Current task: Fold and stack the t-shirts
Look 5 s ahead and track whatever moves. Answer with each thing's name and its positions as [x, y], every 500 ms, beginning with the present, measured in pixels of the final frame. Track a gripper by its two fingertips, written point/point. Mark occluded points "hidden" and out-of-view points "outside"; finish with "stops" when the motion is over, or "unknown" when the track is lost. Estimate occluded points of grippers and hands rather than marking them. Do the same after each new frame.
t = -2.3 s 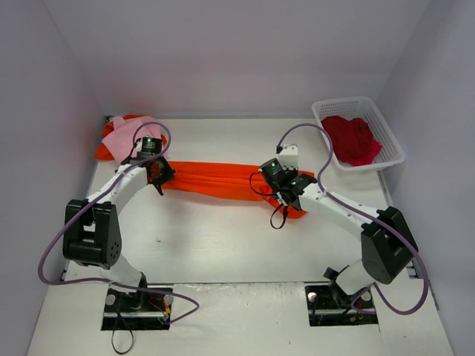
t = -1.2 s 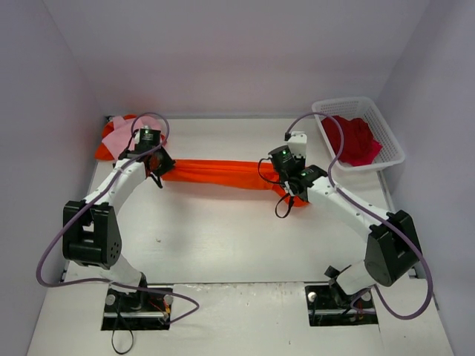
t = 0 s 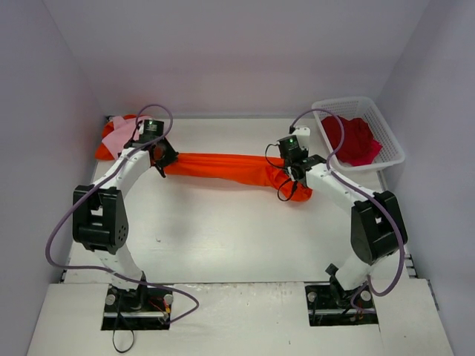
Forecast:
robot's left gripper: [174, 161]/[176, 160] [178, 160]/[179, 159] [172, 166]/[186, 156] [171, 162]/[188, 151] [175, 152]/[193, 140] [174, 160]/[193, 149] [171, 167]/[190, 155] [170, 173]/[190, 163] [169, 175]/[190, 165] stops
robot's right gripper: [295, 167]/[296, 167] [296, 165]/[297, 165] [288, 163]/[302, 164] [286, 155]/[306, 155] [274, 161]/[297, 160] [278, 172]/[299, 170] [276, 182]/[296, 180] [279, 182]/[298, 180] [287, 179]/[306, 177] [290, 174]/[309, 173] [295, 169]/[314, 169]

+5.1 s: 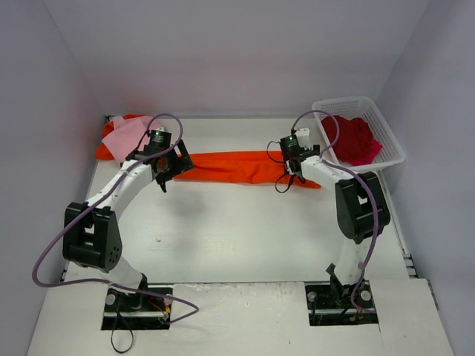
robot's left gripper: [172, 178]/[192, 168] [172, 179]/[193, 170] [173, 178]/[193, 169] [174, 182]/[194, 173] [175, 180]/[195, 171] [188, 162]/[206, 152] [199, 165]/[217, 156] [201, 174]/[218, 165] [202, 166]/[219, 156] [202, 152]/[219, 143] [198, 156]/[216, 148]
robot's right gripper: [296, 170]/[315, 169] [295, 164]/[315, 164] [299, 159]/[318, 159] [302, 165]/[320, 165] [309, 161]/[327, 161] [287, 147]/[308, 146] [293, 165]/[313, 167] [298, 165]/[318, 167] stops

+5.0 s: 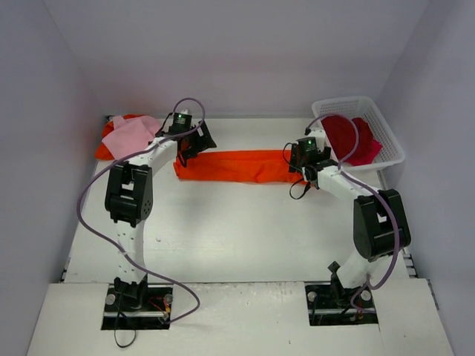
orange t-shirt: [248, 167] [248, 167] [248, 166] [249, 166] [247, 168] [243, 172] [238, 177] [234, 179] [231, 182] [230, 184] [228, 187]
robot's left gripper: [198, 155]/[216, 147] [199, 156]/[217, 147] [200, 162]/[217, 153] [200, 165]/[217, 157] [196, 173]/[214, 164] [196, 183]/[215, 175] [190, 195]/[209, 188] [188, 207]/[208, 199] [192, 211]/[213, 204] [193, 217]/[214, 209] [198, 221]/[219, 214]
robot's right gripper: [298, 166]/[318, 169] [295, 170]/[315, 171] [295, 170]/[314, 171] [295, 169]/[314, 171] [293, 163]/[312, 164] [291, 162]/[309, 163] [287, 159]/[305, 159] [277, 156]/[295, 156] [273, 156]/[291, 155] [269, 155]/[288, 154] [264, 156]/[283, 153]

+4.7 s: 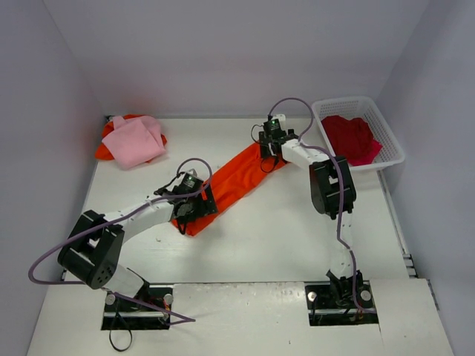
orange t-shirt: [229, 185] [227, 188] [227, 193] [225, 195] [225, 195] [225, 195] [225, 195] [227, 195] [236, 195] [241, 196] [244, 197]
robot's left gripper: [195, 218]/[216, 211] [200, 222]/[221, 216] [207, 238]/[228, 233] [206, 246]/[228, 240] [205, 239]/[227, 233] [190, 226]/[213, 219] [193, 235]/[215, 229] [196, 236]/[219, 231] [212, 243]/[234, 240] [233, 254]/[255, 252] [241, 257]/[263, 254]
robot's right gripper: [268, 155]/[287, 154] [262, 155]/[280, 153] [259, 154]/[278, 151] [256, 153]/[275, 150] [256, 153]/[275, 150] [256, 153]/[275, 150] [256, 153]/[275, 150] [256, 153]/[275, 150] [256, 152]/[274, 150] [252, 151]/[271, 148] [247, 150]/[264, 146]

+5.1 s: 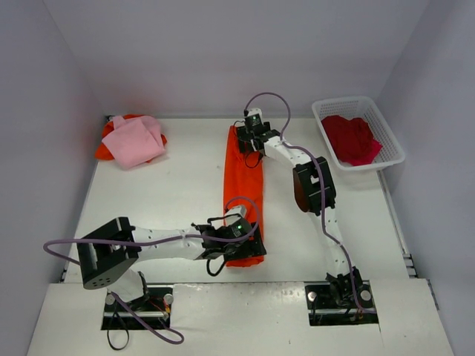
robot's left gripper: [242, 257]/[265, 254] [238, 260]/[261, 257] [223, 263]/[247, 260] [211, 261]/[235, 258] [199, 268]/[223, 265] [202, 267]/[226, 264] [205, 265]/[229, 262] [209, 265]/[232, 263] [210, 265]/[231, 263] [218, 265]/[223, 265] [222, 265]/[224, 265]
robot's right gripper: [245, 149]/[263, 146] [247, 152]/[265, 148] [251, 141]/[270, 137] [256, 159]/[278, 155] [253, 221]/[274, 216] [242, 262]/[263, 256] [240, 267]/[260, 263] [244, 267]/[262, 264] [238, 268]/[255, 264] stops

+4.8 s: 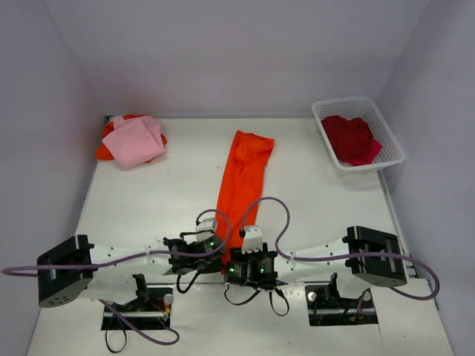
orange t-shirt: [242, 202] [242, 202] [242, 202] [241, 202] [241, 202] [241, 201] [242, 194] [243, 188] [244, 183] [246, 179] [248, 173]
robot's left gripper: [220, 265]/[223, 265] [223, 265]/[225, 265] [225, 265]/[227, 264] [223, 265]/[225, 265] [223, 265]/[225, 265] [222, 265]/[224, 265] [227, 253]/[229, 252] [222, 237]/[224, 237] [223, 231]/[225, 231] [228, 221]/[230, 221] [233, 205]/[235, 205]
robot's right gripper: [237, 268]/[254, 265] [238, 269]/[255, 266] [243, 264]/[261, 263] [243, 266]/[254, 265] [244, 265]/[250, 265] [243, 264]/[244, 263] [241, 250]/[243, 249] [244, 235]/[245, 235] [247, 229]/[248, 228] [252, 219]/[254, 219] [256, 201]/[258, 201]

